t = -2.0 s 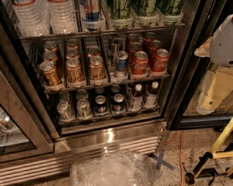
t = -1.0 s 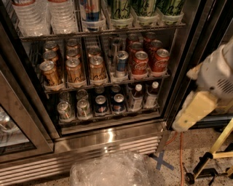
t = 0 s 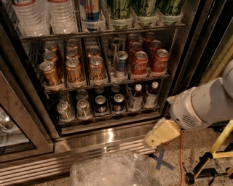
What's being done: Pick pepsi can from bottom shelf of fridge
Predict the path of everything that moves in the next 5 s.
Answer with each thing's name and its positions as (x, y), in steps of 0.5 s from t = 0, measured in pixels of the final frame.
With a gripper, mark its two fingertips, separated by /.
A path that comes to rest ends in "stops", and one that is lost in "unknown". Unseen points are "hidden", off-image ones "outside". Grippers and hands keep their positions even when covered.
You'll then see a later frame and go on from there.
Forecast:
robot gripper: (145, 145)/(167, 100) (116, 147)/(143, 110) (102, 143)/(133, 112) (97, 139)/(131, 112) (97, 138)/(131, 112) (100, 148)/(135, 125) (100, 155)/(135, 134) (90, 151)/(126, 132) (87, 145)/(123, 128) (88, 142)/(125, 126) (90, 138)/(126, 124)

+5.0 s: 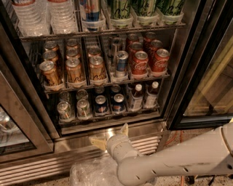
robot gripper: (90, 138)/(126, 124) (100, 128)/(136, 121) (101, 123)/(136, 117) (99, 123)/(134, 116) (98, 124)/(132, 116) (105, 119)/(128, 113) (110, 114)/(130, 110) (110, 111)/(130, 108) (111, 109)/(130, 106) (110, 107)/(129, 104) (110, 105)/(129, 101)

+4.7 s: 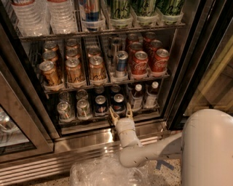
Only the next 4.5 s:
blue Pepsi can: (118, 103) (118, 103) (118, 103) (119, 102) (119, 102) (119, 100) (121, 96) (119, 102) (117, 107) (116, 109)
blue Pepsi can: (115, 94) (115, 94) (115, 94) (115, 94) (115, 94) (115, 94) (115, 94) (117, 98) (118, 101) (118, 103)
robot gripper: (110, 107)/(129, 103) (111, 104)/(129, 100) (111, 102)/(128, 99) (111, 101)/(127, 98) (111, 100)/(126, 98) (111, 99)/(127, 97) (112, 95)/(128, 93) (110, 102)/(126, 100) (107, 108)/(124, 105) (106, 111)/(123, 107)

